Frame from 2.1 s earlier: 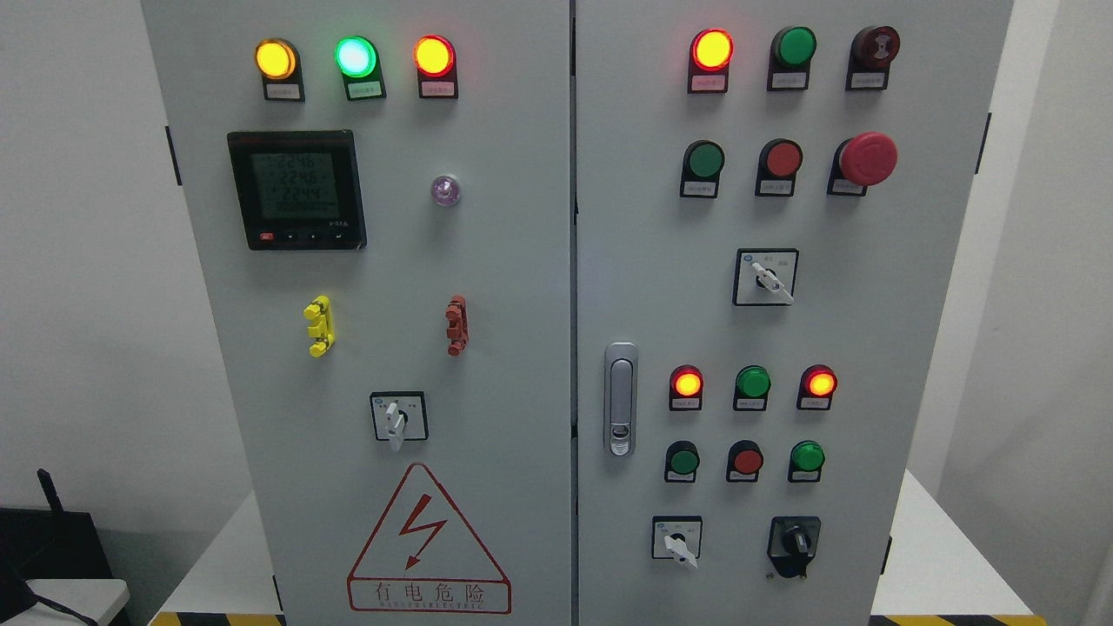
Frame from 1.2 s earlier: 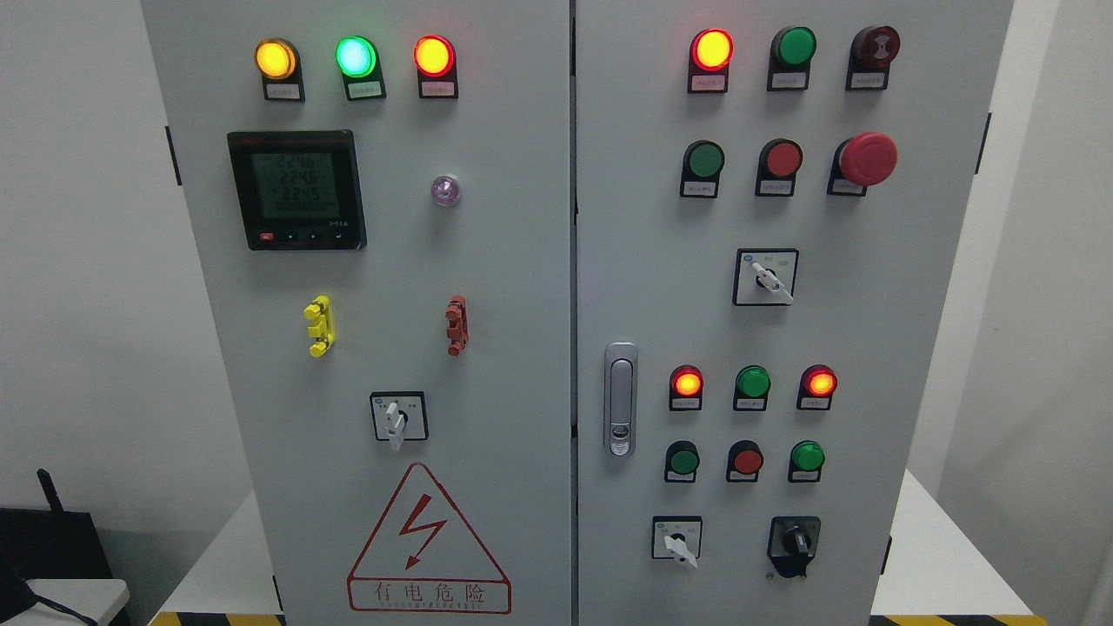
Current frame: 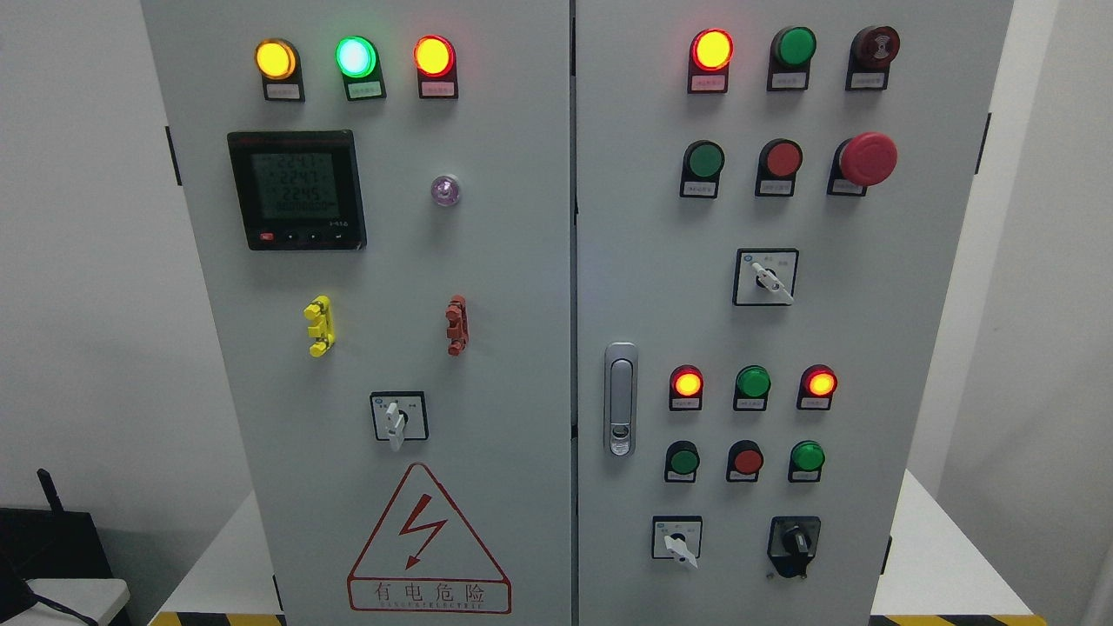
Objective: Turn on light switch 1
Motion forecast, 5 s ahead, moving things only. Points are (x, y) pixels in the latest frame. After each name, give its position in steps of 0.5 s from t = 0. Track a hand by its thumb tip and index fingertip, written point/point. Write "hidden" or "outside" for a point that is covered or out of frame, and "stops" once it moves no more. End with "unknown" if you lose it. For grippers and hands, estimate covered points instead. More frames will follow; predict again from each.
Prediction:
dark five-fingered robot hand: outside outside outside outside outside outside outside outside (282, 599)/(267, 589) (351, 551)/(331, 549) (385, 513)/(366, 518)

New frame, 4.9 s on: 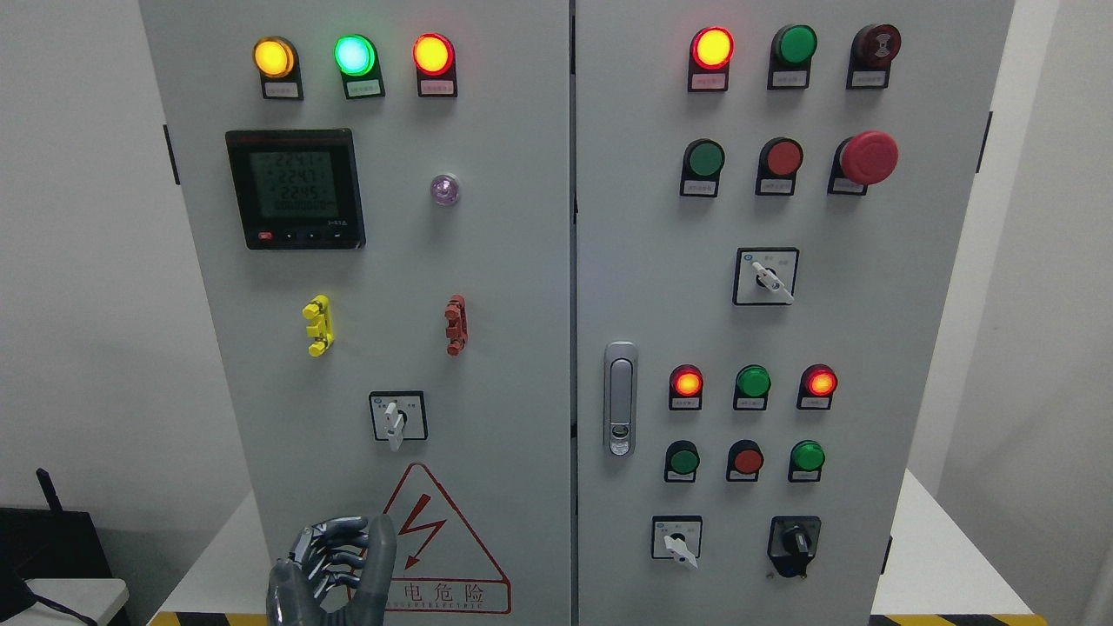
dark five-fingered robot hand: (383, 520)/(364, 523) (395, 487)/(374, 497) (398, 459)/(377, 471) (402, 436)/(381, 450) (405, 424)/(382, 441) (407, 418)/(383, 436) stops

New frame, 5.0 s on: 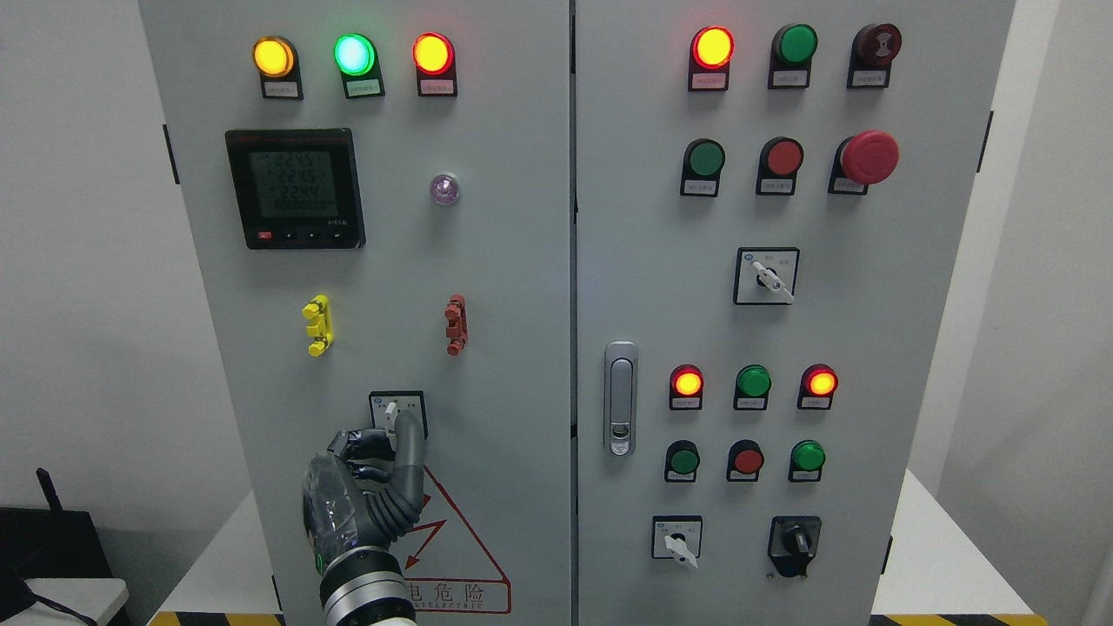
dark five-fingered robot hand: (407, 414)/(386, 436) (403, 414)/(386, 436) (402, 410)/(386, 433) (402, 411)/(386, 433) (402, 412)/(386, 435) (400, 412)/(386, 435) (393, 414)/(383, 436) (386, 414)/(383, 439) (384, 414)/(383, 440) (395, 408)/(383, 438) (398, 410)/(381, 442)

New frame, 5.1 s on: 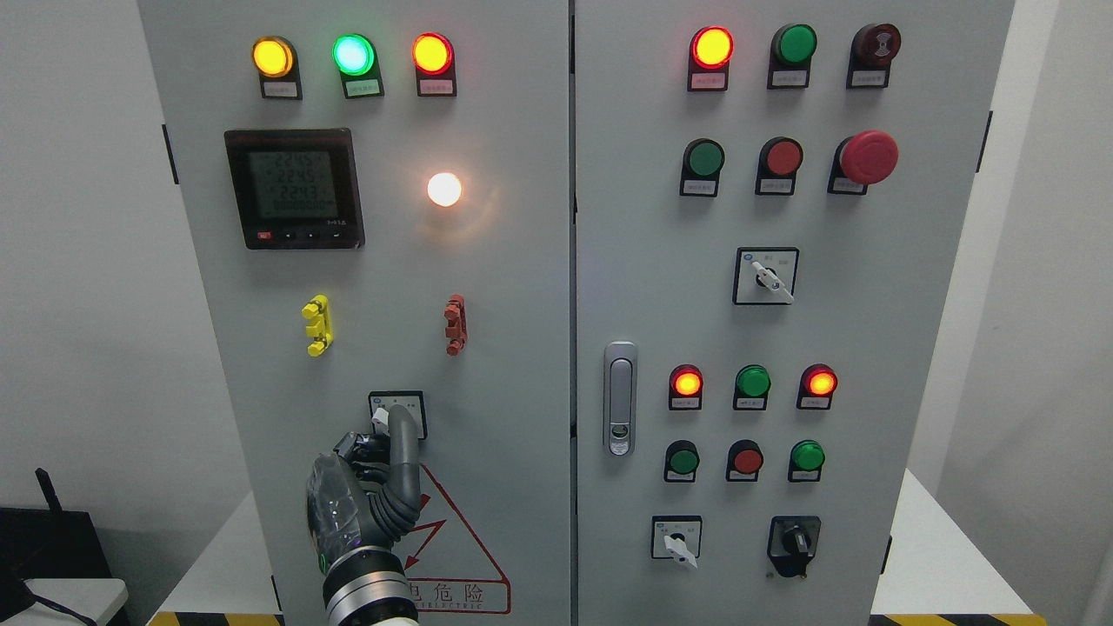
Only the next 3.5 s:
dark five-fingered robot hand: (398, 410)/(381, 443) (392, 431)/(377, 465) (388, 447)/(374, 482) outside outside outside outside outside

